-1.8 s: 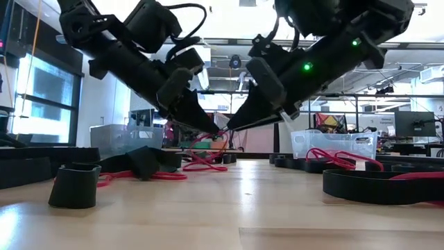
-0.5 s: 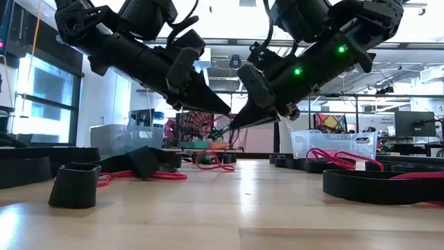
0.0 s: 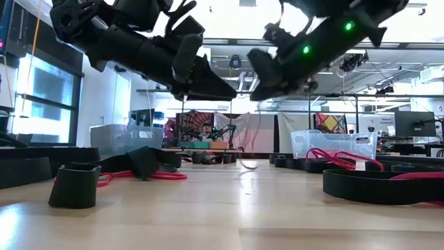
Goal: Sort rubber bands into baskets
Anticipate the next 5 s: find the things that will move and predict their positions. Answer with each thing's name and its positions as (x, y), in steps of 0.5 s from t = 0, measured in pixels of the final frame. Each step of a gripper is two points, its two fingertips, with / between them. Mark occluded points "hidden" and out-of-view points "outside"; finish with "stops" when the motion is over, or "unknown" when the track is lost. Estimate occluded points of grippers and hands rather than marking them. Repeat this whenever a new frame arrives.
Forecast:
red rubber band: (250, 139) (294, 104) (319, 122) (325, 137) (332, 152) stops
red rubber band: (343, 159) (343, 159) (343, 159) (343, 159) (343, 159) (343, 159) (343, 159) (342, 159) (338, 143) (331, 120) (326, 101)
robot's right gripper: (251, 100)/(251, 100) (294, 70)/(294, 70) (328, 88)/(328, 88) (335, 130)/(335, 130) (320, 119)/(329, 114) (309, 105)/(315, 106) (342, 138)/(344, 136) (363, 173)/(363, 171) (357, 129)/(357, 129) (323, 61)/(323, 61) (311, 49)/(311, 49)

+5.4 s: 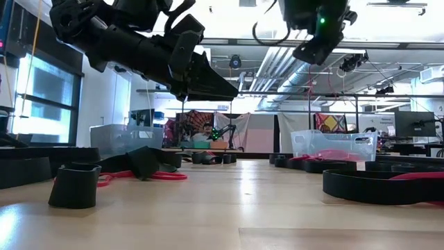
red rubber band: (323, 87) (325, 114) (329, 140) (334, 153) stops
red rubber band: (305, 158) (305, 158) (305, 158) (305, 158) (305, 158) (305, 155) (306, 137) (307, 119) (309, 108) (317, 126) (323, 141)
robot's left gripper: (234, 98)/(237, 94) (234, 98)/(237, 94) (233, 98)/(237, 95) (224, 102)/(225, 101) (230, 84)/(230, 84) (230, 84)/(230, 84) (229, 85)/(229, 85) (229, 85)/(229, 85) (228, 87)/(228, 87) (223, 100)/(223, 100) (215, 112)/(215, 112)
robot's right gripper: (321, 64)/(321, 64) (323, 109)/(323, 109) (328, 118)/(332, 115) (302, 97)/(306, 97) (307, 133)/(311, 133) (304, 155)/(308, 153) (303, 152)/(303, 152) (295, 102)/(295, 102) (310, 75)/(310, 75) (325, 100)/(325, 100) (327, 127)/(327, 127)

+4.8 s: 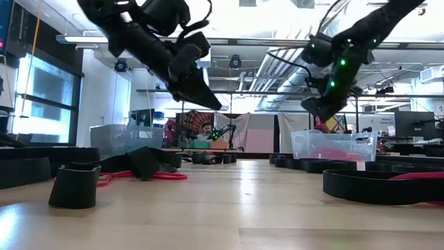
red rubber band: (321, 138) (325, 146) (327, 152) stops
red rubber band: (211, 154) (211, 154) (211, 154) (211, 154) (213, 153) (215, 151) (217, 143) (220, 124) (222, 106) (226, 92) (231, 80)
robot's left gripper: (220, 108)/(220, 108) (207, 116)/(207, 116) (206, 125)/(209, 125) (208, 143)/(213, 143) (205, 151)/(211, 152) (208, 155)/(209, 156) (219, 128)/(219, 128) (225, 90)/(225, 90) (225, 74)/(225, 74) (243, 52)/(243, 52) (242, 53)/(242, 53)
robot's right gripper: (322, 122)/(322, 122) (325, 126)/(325, 126) (313, 113)/(320, 111) (305, 107)/(311, 105) (304, 106)/(311, 104) (304, 106)/(311, 104) (306, 107)/(312, 104) (302, 84)/(303, 84) (274, 75)/(274, 75) (251, 69)/(255, 72) (241, 58)/(243, 62)

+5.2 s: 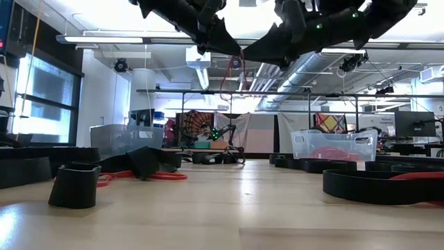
red rubber band: (233, 75) (233, 75) (232, 78) (243, 84) (254, 89) (277, 96) (303, 121) (322, 140) (330, 148) (332, 151) (332, 151)
robot's left gripper: (242, 54)/(242, 54) (242, 55)/(242, 55) (242, 54)/(242, 54) (244, 50)/(244, 50) (243, 53)/(243, 52) (243, 53)/(245, 48) (246, 59)/(247, 53) (209, 81)/(202, 74) (114, 94)/(95, 85) (19, 108)/outside outside
robot's right gripper: (241, 55)/(241, 56) (240, 51)/(241, 58) (240, 45)/(241, 56) (241, 59)/(244, 66) (243, 63)/(243, 64) (281, 71)/(281, 71) (317, 103)/(317, 103) (324, 134)/(324, 134) (320, 128)/(327, 124) (311, 107)/(317, 105) (310, 104)/(316, 102)

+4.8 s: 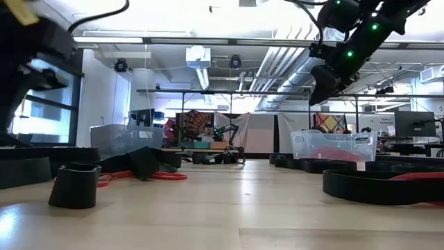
red rubber band: hidden hidden hidden (46, 122) (111, 91) (167, 63) (199, 52) (211, 58) (218, 68) (223, 86) (275, 89)
robot's left gripper: (0, 127)/outside (8, 155)/outside outside (41, 100)/(40, 100) (124, 53)/(124, 53) (177, 25)/(177, 25) (202, 23)/(202, 23) (214, 22)/(214, 22) (214, 14)/(214, 14) (210, 47)/(211, 42) (207, 52)/(208, 45)
robot's right gripper: (310, 104)/(316, 102) (310, 104)/(316, 102) (310, 104)/(316, 102) (305, 90)/(310, 89) (290, 72)/(295, 75) (254, 43)/(257, 51) (226, 37)/(230, 48) (194, 27)/(200, 38) (198, 44)/(198, 44) (211, 57)/(211, 57) (264, 60)/(264, 60)

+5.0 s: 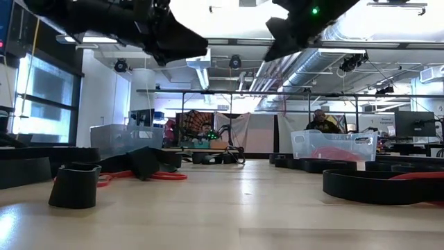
red rubber band: (275, 89) (306, 106) (318, 128) (322, 142) (327, 148) stops
red rubber band: (132, 177) (132, 177) (132, 177) (132, 177) (132, 177) (132, 177) (132, 177) (132, 177) (132, 177) (141, 173) (167, 163)
robot's left gripper: (207, 52)/(208, 45) (202, 59)/(204, 53) (202, 60)/(204, 53) (202, 61)/(203, 54) (189, 89)/(187, 87) (164, 94)/(161, 94) (167, 90)/(167, 89) (175, 74)/(175, 74) (174, 76)/(174, 76) (174, 78)/(173, 78) (178, 77)/(178, 77)
robot's right gripper: (264, 60)/(264, 60) (298, 79)/(298, 79) (309, 106)/(309, 106) (321, 123)/(325, 122) (308, 110)/(313, 109) (278, 87)/(279, 88) (227, 100)/(228, 101) (184, 140)/(192, 140) (173, 174)/(179, 173) (187, 179)/(188, 178) (231, 123)/(231, 123)

